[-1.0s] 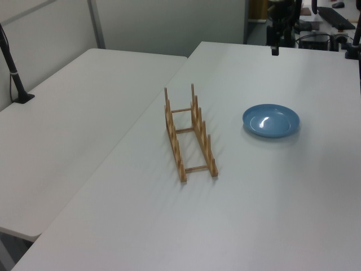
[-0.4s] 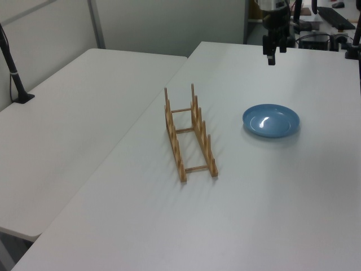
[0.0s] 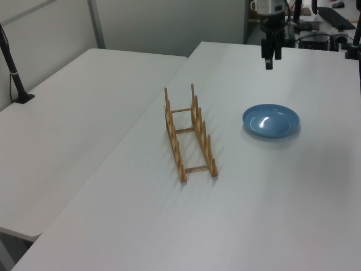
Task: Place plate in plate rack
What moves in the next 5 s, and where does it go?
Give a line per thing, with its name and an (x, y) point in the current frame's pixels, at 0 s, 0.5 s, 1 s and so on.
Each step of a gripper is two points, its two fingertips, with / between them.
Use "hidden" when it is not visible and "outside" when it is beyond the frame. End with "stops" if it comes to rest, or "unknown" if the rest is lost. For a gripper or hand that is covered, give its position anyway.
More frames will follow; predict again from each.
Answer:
blue plate: (271, 120) (271, 120) (271, 120) (271, 120) (266, 121) (254, 117) (243, 96) (218, 59) (198, 39) (181, 42) (174, 58)
gripper: (278, 61)/(270, 70) (276, 73)/(271, 80) (268, 90)/(264, 98) (265, 103)/(263, 108) (262, 109)/(262, 113) (260, 109)/(260, 110) (249, 77)/(249, 78) (231, 42)/(231, 42) (215, 20)/(215, 21) (199, 19)/(198, 20) (192, 37)/(191, 38)

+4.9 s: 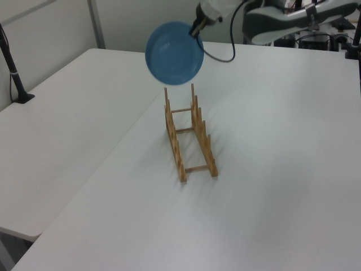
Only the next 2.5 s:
blue plate: (174, 53) (174, 76) (176, 86) (179, 90) (182, 91) (182, 91)
gripper: (193, 31)/(192, 32) (190, 52)/(190, 53) (192, 60)/(191, 61) (198, 55)/(189, 71) (203, 72)/(188, 87) (255, 68)/(242, 80)

